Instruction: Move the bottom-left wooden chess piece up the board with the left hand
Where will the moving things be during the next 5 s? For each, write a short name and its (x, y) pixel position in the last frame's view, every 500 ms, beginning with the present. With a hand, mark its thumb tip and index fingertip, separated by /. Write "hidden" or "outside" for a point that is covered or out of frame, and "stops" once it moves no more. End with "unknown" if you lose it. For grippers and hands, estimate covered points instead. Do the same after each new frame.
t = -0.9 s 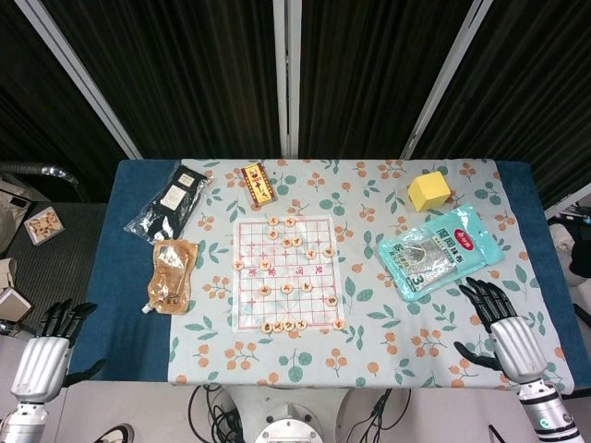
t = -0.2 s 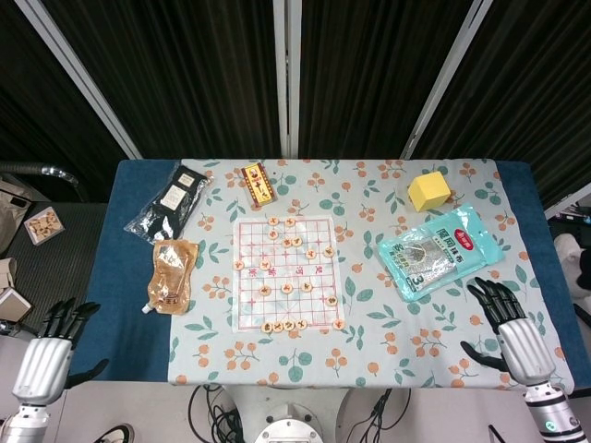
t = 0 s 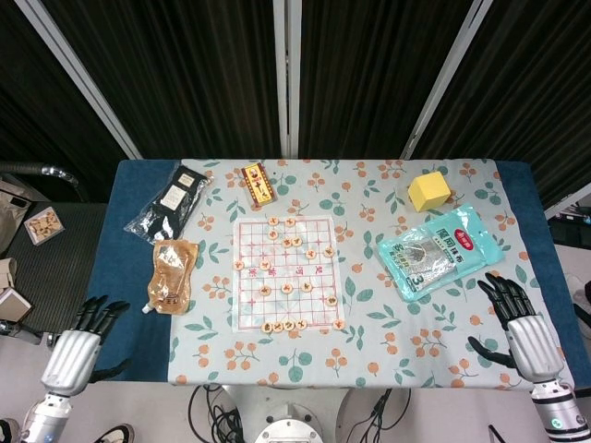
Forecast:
round wooden chess piece: (267, 328) (267, 328) (267, 328) (267, 328) (267, 328) (267, 328) (267, 327) (251, 317) (239, 308) (237, 303) (243, 304)
left robot hand: (130, 361)/(129, 305) (196, 353)/(207, 302) (239, 356)/(252, 314) (256, 347)/(265, 314) (266, 340)/(274, 315) (267, 336)/(274, 316) (265, 333)/(270, 321) (250, 323)/(254, 310) (238, 314)/(241, 302) (236, 310)/(239, 298) (242, 310)/(245, 298)
right robot hand: (469, 338)/(477, 281) (478, 333)/(489, 278) (487, 331)/(499, 275) (494, 330)/(508, 274) (501, 329)/(518, 273) (506, 329)/(524, 272) (507, 329)/(525, 272) (505, 329)/(524, 272) (502, 329)/(519, 273) stops

